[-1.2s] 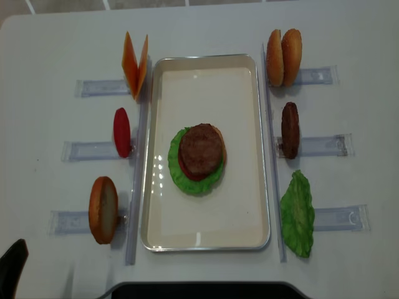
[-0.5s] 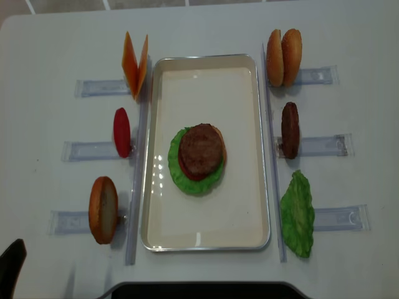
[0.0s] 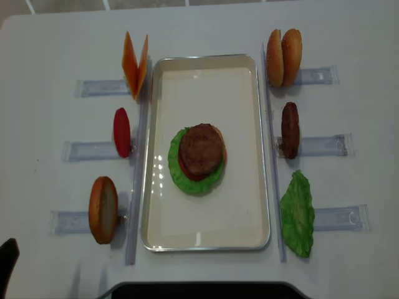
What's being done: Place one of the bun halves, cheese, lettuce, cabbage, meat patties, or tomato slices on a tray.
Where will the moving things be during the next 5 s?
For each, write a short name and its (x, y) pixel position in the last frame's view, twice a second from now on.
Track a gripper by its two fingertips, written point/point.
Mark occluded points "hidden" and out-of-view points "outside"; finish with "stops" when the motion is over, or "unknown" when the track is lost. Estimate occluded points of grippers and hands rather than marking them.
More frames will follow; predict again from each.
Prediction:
orange cheese slice: (142, 66) (142, 66) (142, 66) (142, 66) (142, 66) (142, 66) (140, 67) (139, 75) (142, 102) (131, 138) (184, 111)
black robot gripper: (0, 244)/(14, 239) (1, 231)/(24, 215) (32, 144)/(55, 132) (70, 43)/(90, 40) (115, 40)/(135, 35) (127, 47)/(146, 43) (132, 55)/(143, 53) (136, 69)/(141, 69) (138, 98)/(143, 96) (127, 135)/(132, 132) (179, 111)/(182, 107)

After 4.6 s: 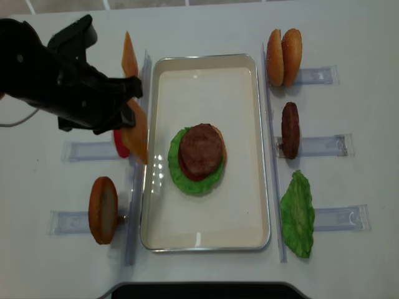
orange cheese slice: (134, 130) (194, 108) (197, 129) (198, 137) (190, 149) stops
black robot gripper: (130, 127)/(135, 125) (188, 109)/(192, 104) (193, 128)/(196, 125) (193, 135)/(196, 131) (178, 154)/(188, 149) (118, 124)/(135, 120) (57, 94)/(82, 90) (16, 145)/(44, 142) (4, 202)/(19, 198) (0, 248)/(2, 243) (0, 245)/(4, 239)

